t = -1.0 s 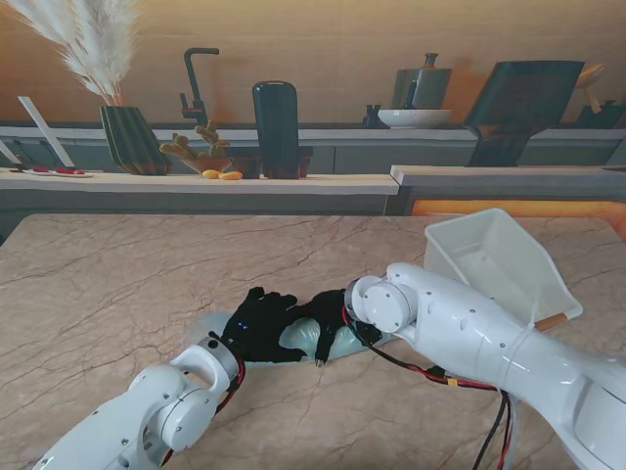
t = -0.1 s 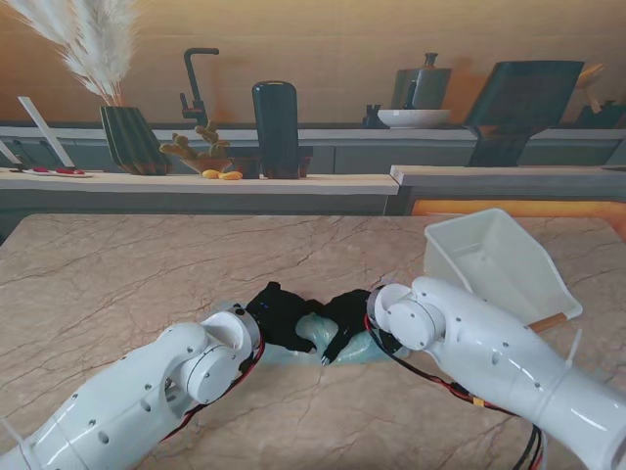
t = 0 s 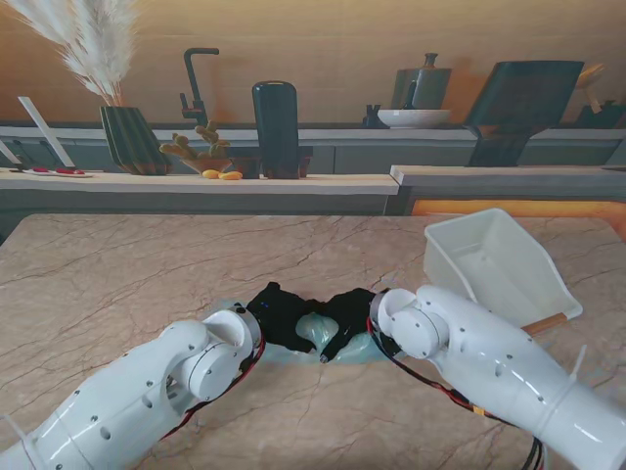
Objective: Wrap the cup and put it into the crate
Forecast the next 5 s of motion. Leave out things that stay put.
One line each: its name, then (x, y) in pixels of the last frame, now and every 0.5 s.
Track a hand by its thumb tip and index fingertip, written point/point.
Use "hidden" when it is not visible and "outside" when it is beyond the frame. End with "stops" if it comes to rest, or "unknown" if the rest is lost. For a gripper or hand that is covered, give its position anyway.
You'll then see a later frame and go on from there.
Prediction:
cup in blue bubble wrap: (312, 334) (311, 335) (304, 339) (304, 338) (303, 337) (349, 268) (426, 211) (491, 231) (483, 255) (489, 268) (490, 271)
left robot hand: (313, 350)/(326, 307) (313, 355)/(324, 309) (306, 361)/(311, 314) (271, 342)/(267, 293) (238, 324)/(226, 273) (236, 323)/(224, 273) (242, 327)/(231, 279) (254, 330)/(246, 282) stops
right robot hand: (323, 360)/(312, 311) (325, 360)/(317, 310) (318, 370)/(304, 310) (319, 370)/(306, 311) (321, 369)/(307, 311) (365, 304)/(360, 241) (428, 256)/(439, 189) (484, 268)/(510, 213) (471, 286)/(498, 238) (474, 295)/(497, 256) (476, 292)/(499, 251)

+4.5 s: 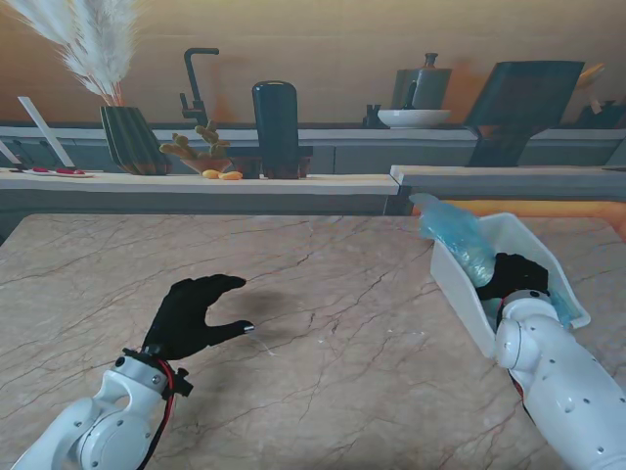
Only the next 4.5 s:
left robot hand: (252, 327)/(246, 282) (252, 326)/(245, 282) (252, 326)/(244, 283) (252, 325)/(243, 283) (251, 323)/(243, 282) (251, 324)/(243, 283) (263, 324)/(259, 281) (261, 329)/(260, 283) (256, 336)/(257, 285) (257, 339)/(258, 287)
right robot hand: (474, 295)/(497, 256) (476, 292)/(499, 251) (477, 290)/(501, 247) (479, 290)/(501, 243) (482, 291)/(497, 240) (445, 287)/(448, 232) (376, 303)/(373, 247) (353, 321)/(348, 263) (342, 339)/(334, 278) (337, 340)/(329, 282)

